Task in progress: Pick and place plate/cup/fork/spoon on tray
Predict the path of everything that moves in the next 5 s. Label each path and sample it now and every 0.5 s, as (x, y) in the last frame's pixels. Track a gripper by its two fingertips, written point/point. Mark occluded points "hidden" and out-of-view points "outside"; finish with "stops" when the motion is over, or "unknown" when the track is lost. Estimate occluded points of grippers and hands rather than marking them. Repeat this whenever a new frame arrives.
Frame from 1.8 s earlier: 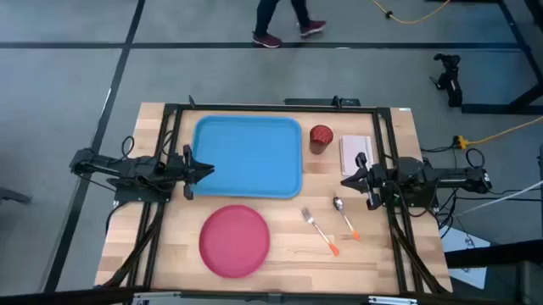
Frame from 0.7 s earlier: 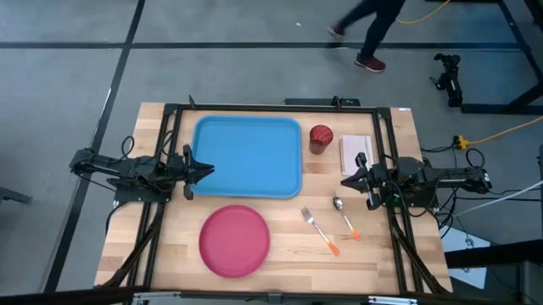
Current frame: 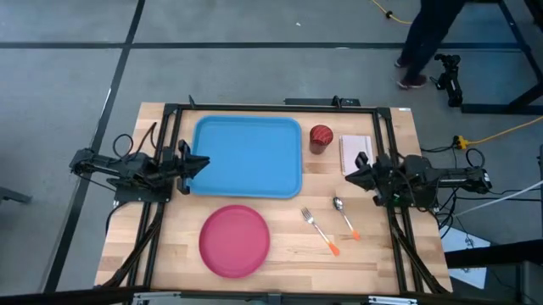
robot's right gripper: (347, 178)/(347, 177) (401, 158)/(400, 156) (359, 91)/(360, 90) (345, 87)/(346, 86) (336, 105)/(337, 105) (334, 108)/(334, 108) (344, 97)/(348, 92) (334, 122)/(339, 116) (328, 132)/(331, 125) (315, 129)/(318, 122) (319, 128)/(322, 121)

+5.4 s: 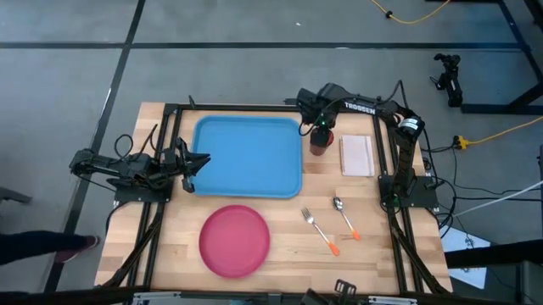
dark red translucent cup: (321, 141) (319, 136) (304, 126) (283, 125) (284, 131) stops
robot's right gripper: (323, 137)/(326, 131) (324, 135)/(324, 134) (306, 112)/(306, 112) (285, 117)/(285, 117) (288, 127)/(288, 127) (288, 129)/(289, 128) (288, 129)/(289, 127) (286, 121)/(287, 119) (300, 151)/(301, 149) (346, 188)/(347, 186) (336, 223)/(338, 222)

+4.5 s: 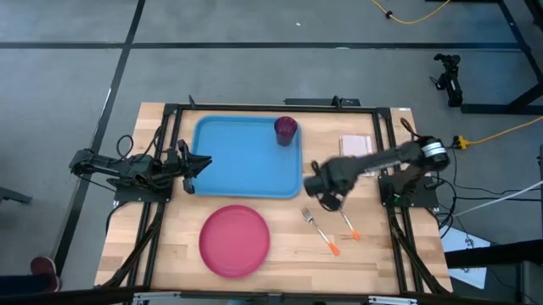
robot's left gripper: (211, 158)/(212, 160) (211, 158)/(212, 160) (212, 162)/(212, 165) (207, 177)/(206, 180) (238, 203)/(236, 206) (235, 209)/(235, 212) (216, 204)/(217, 207) (212, 198)/(215, 204) (210, 202)/(214, 208) (214, 211)/(218, 216) (214, 213)/(217, 217)
robot's right gripper: (346, 188)/(347, 186) (336, 223)/(338, 222) (327, 223)/(329, 222) (328, 211)/(329, 209) (326, 192)/(328, 191) stops

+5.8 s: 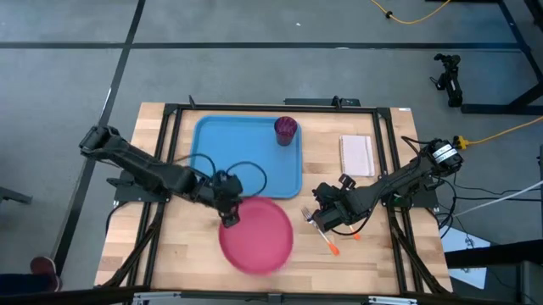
pink plate: (256, 235) (239, 179) (230, 155) stops
robot's left gripper: (242, 201)/(242, 201) (215, 142)/(215, 142) (210, 131)/(210, 131) (207, 132)/(209, 134) (207, 132)/(210, 135) (218, 171)/(221, 175) (200, 169)/(201, 173) (178, 147)/(182, 150) (183, 145)/(185, 146) (190, 150)/(190, 151) (195, 155)/(196, 155)

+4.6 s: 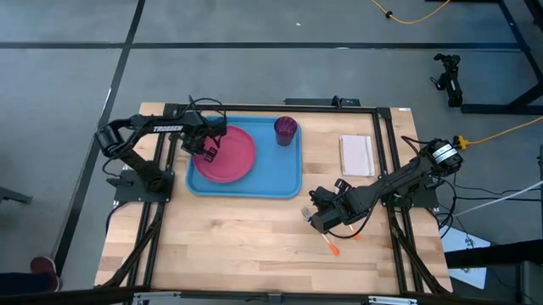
robot's left gripper: (191, 152)/(192, 152) (195, 155)/(195, 155) (214, 158)/(214, 158) (230, 186)/(230, 186) (241, 194)/(241, 194) (243, 195)/(243, 195) (244, 188)/(244, 188) stops
robot's right gripper: (321, 205)/(322, 203) (321, 205)/(322, 203) (320, 205)/(321, 203) (339, 210)/(340, 208) (354, 221)/(356, 220) (357, 224)/(358, 222) (350, 217)/(352, 216) (345, 216)/(346, 215) stops

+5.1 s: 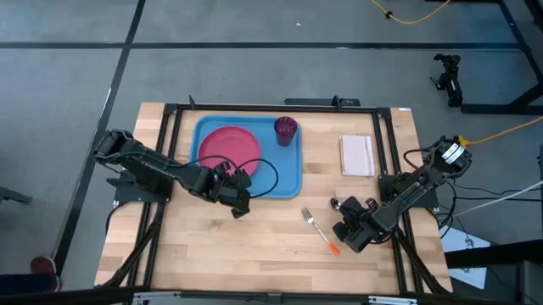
orange-handled spoon: (344, 218) (344, 218) (337, 213) (318, 197) (302, 185) (287, 173) (284, 169) (286, 167) (287, 166) (285, 168) (284, 169)
robot's left gripper: (244, 187)/(245, 188) (244, 188)/(244, 188) (238, 189)/(238, 189) (230, 202)/(230, 202) (211, 214)/(211, 214) (206, 212)/(206, 212) (206, 214)/(206, 215) (202, 220)/(202, 221) (201, 229)/(201, 229) stops
robot's right gripper: (346, 218)/(347, 217) (345, 218)/(346, 218) (337, 213)/(337, 213) (318, 198)/(318, 198) (296, 182)/(296, 182) (284, 171)/(284, 171) (284, 170)/(284, 170) (286, 165)/(286, 165) (286, 165)/(286, 165) (284, 170)/(285, 170) (282, 170)/(283, 170)

